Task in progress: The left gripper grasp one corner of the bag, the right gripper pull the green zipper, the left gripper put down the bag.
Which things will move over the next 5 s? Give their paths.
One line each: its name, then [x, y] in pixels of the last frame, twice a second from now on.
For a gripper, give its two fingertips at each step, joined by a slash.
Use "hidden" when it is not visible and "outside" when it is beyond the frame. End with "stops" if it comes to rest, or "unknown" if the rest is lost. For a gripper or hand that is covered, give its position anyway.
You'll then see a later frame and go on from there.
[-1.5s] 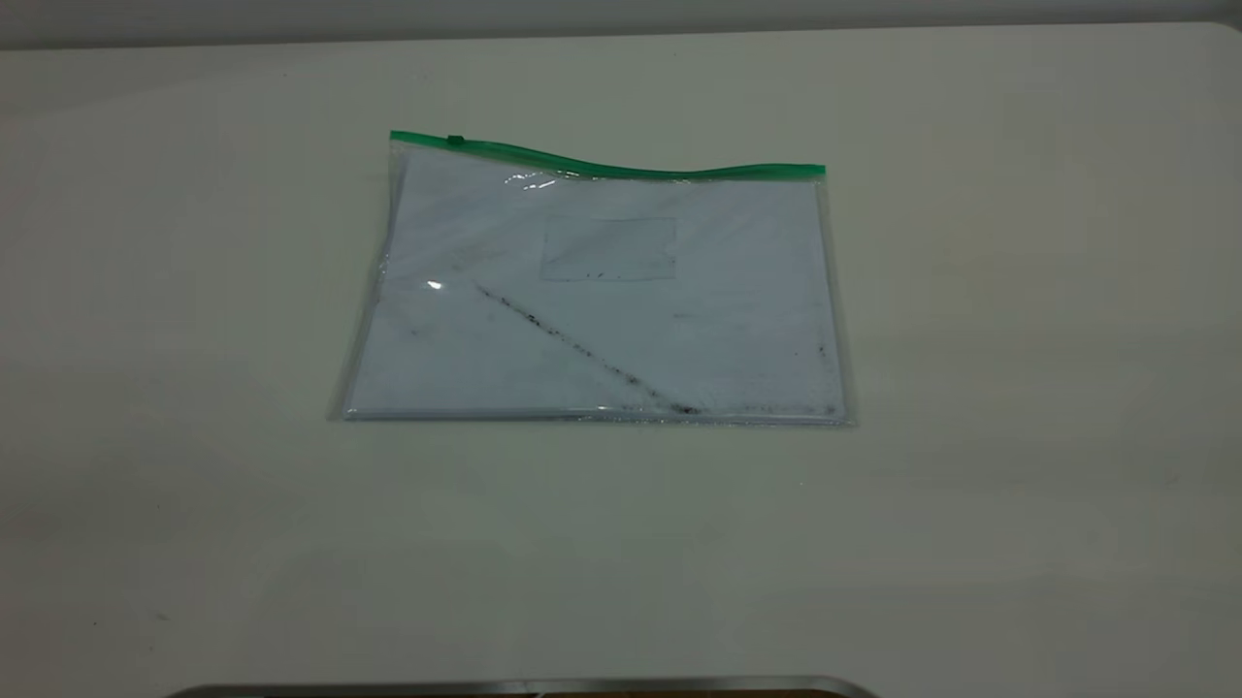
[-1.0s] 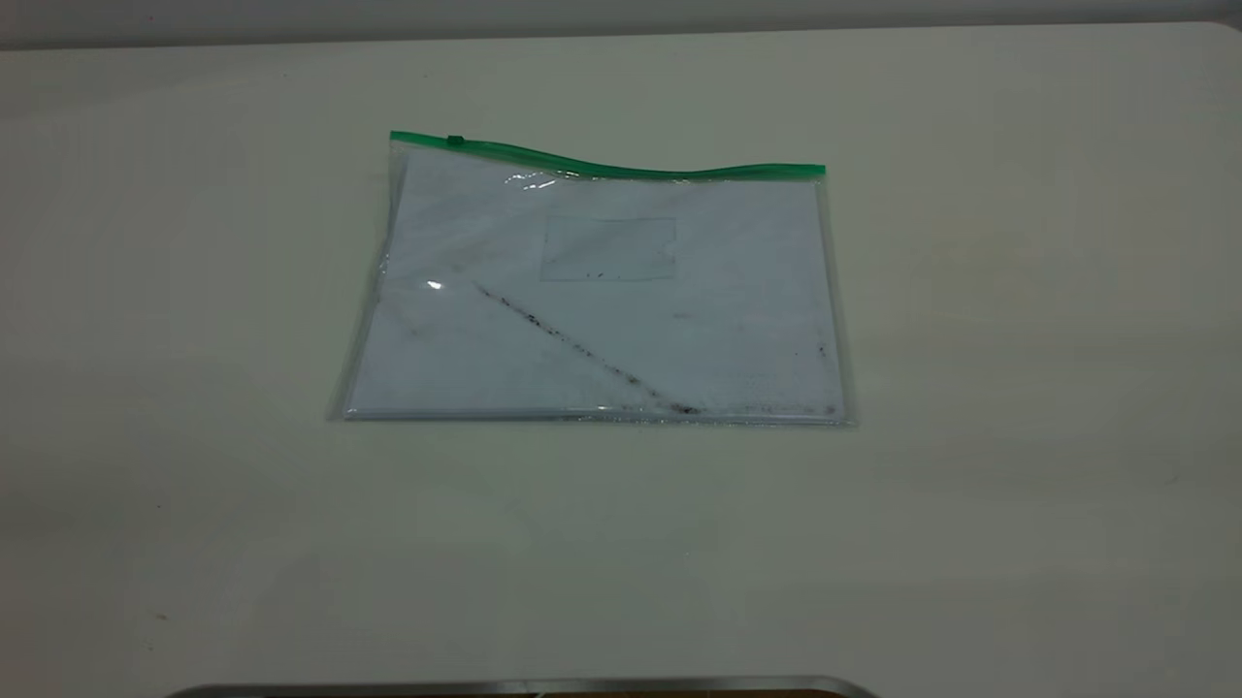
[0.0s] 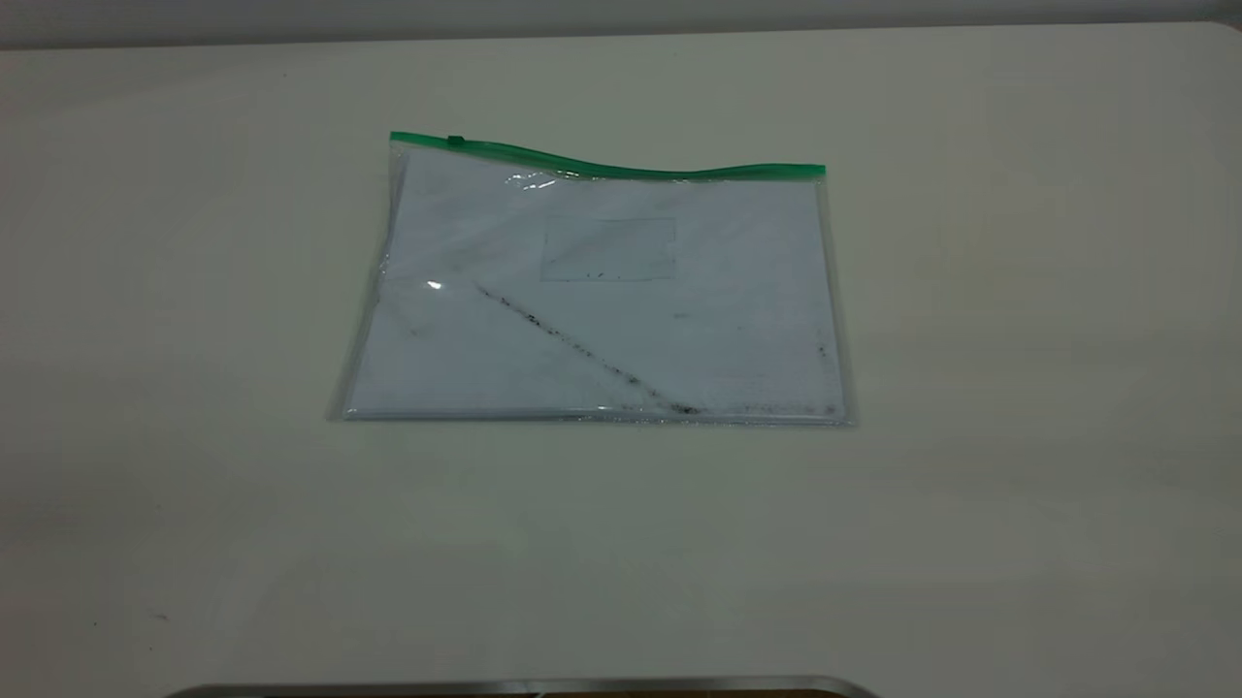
robot's left gripper: outside outside outside outside outside [21, 67]/[100, 42] [85, 93]/[163, 81] [182, 153]/[247, 147] [313, 152]/[360, 148] [386, 195]/[424, 184] [437, 202]/[471, 191]
robot's right gripper: outside outside outside outside outside outside [839, 54]/[909, 50] [810, 34]/[882, 24] [806, 104]/[875, 94] [803, 99]/[873, 89] [794, 96]/[865, 90]

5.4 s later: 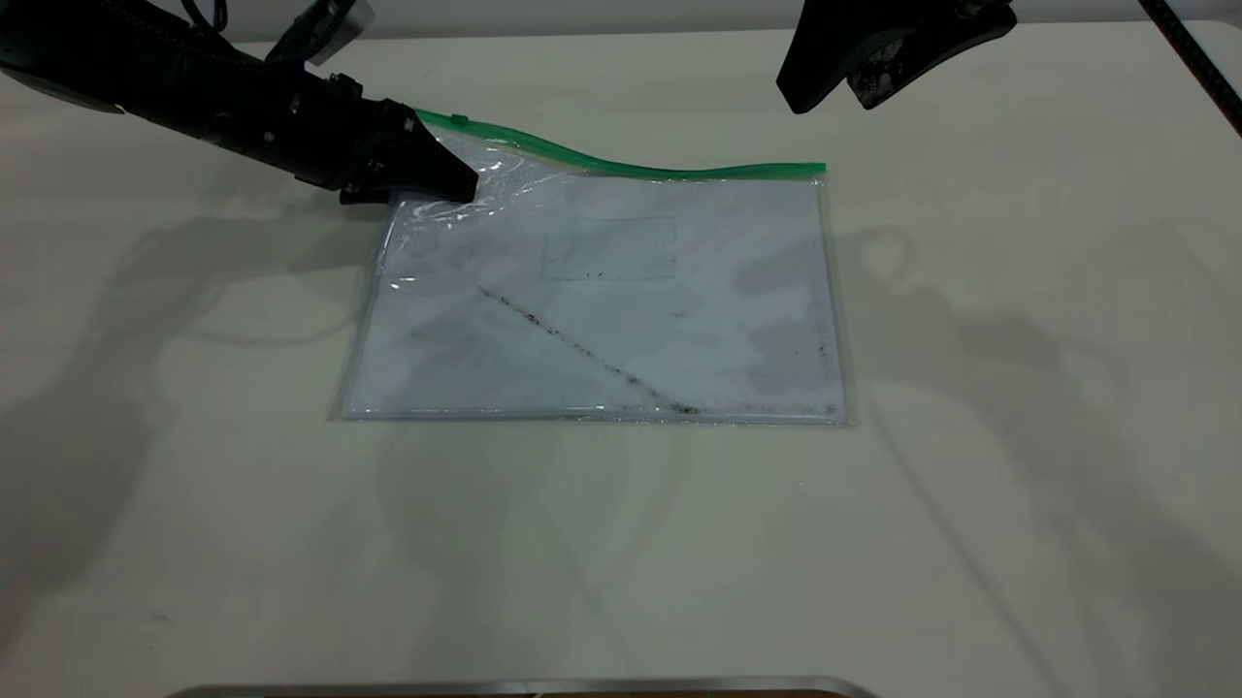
clear document bag with green zipper: [600, 287] [602, 283] [621, 235] [655, 175] [644, 287] [653, 277] stops
green zipper slider: [460, 120] [468, 116] [513, 12] hidden [623, 23] [637, 16] [648, 10] hidden hidden [646, 27] [649, 28]
robot's left gripper: [451, 198]/[476, 190] [464, 194]/[467, 193] [502, 91]/[504, 92] outside [580, 89]/[579, 95] [600, 64]/[598, 70] [617, 66]/[616, 72] [629, 65]/[627, 71] [611, 78]/[609, 84] stops
robot's right gripper: [794, 94]/[859, 91] [787, 75]/[844, 73] [773, 51]/[824, 36] outside outside outside [633, 25]/[667, 3] [630, 32]/[665, 14] [633, 41]/[666, 26] [639, 21]/[657, 15] [641, 27]/[662, 19]

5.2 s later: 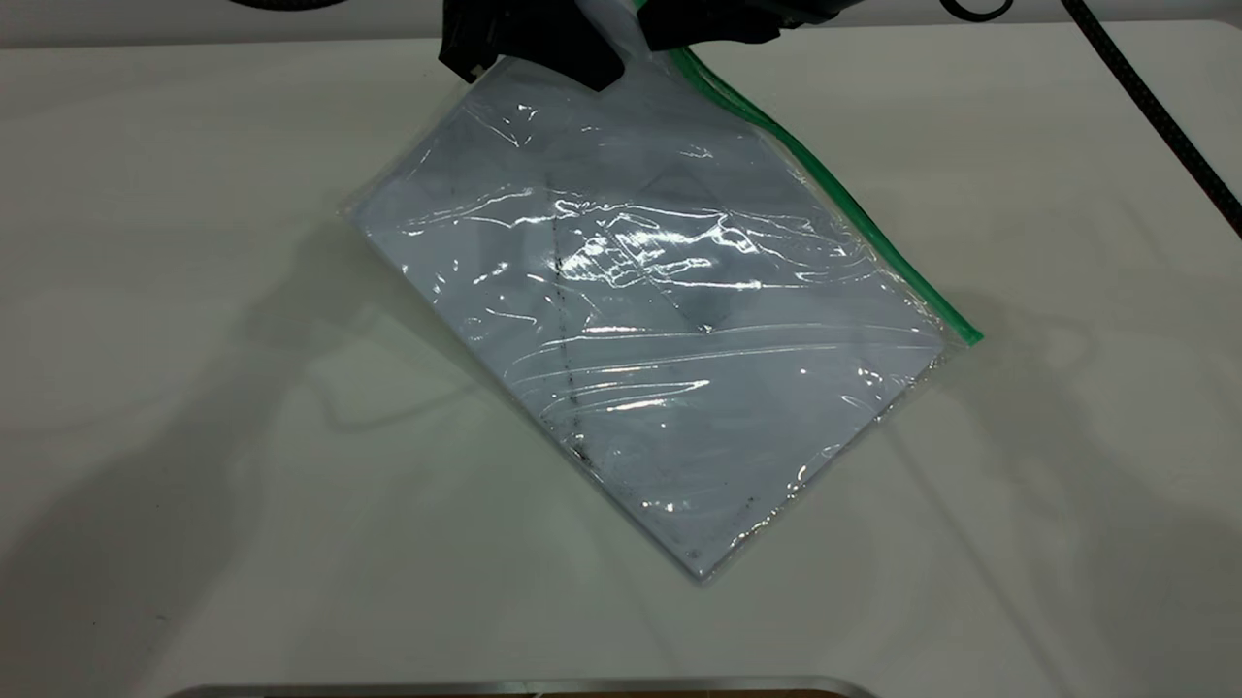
clear document bag with green zipper: [660, 271] [653, 265] [564, 221] [530, 138] [518, 54] [509, 40] [526, 82] [593, 204] [642, 294] [650, 310] [650, 310]
green zipper slider: [650, 29] [656, 30] [644, 37] [695, 49] [776, 117] [810, 142] [834, 166] [886, 236] [924, 285] stops
robot's left gripper: [617, 71]/[615, 77] [624, 63]/[623, 69] [568, 11]/[566, 17] outside outside outside outside [604, 49]/[606, 52] outside outside outside
robot's right gripper: [646, 27]/[658, 22] [663, 26]/[666, 24] [652, 48]/[655, 46] [698, 50]/[702, 49] [788, 124]/[792, 123] [815, 158]/[819, 156] [811, 105]/[839, 96] outside outside stops

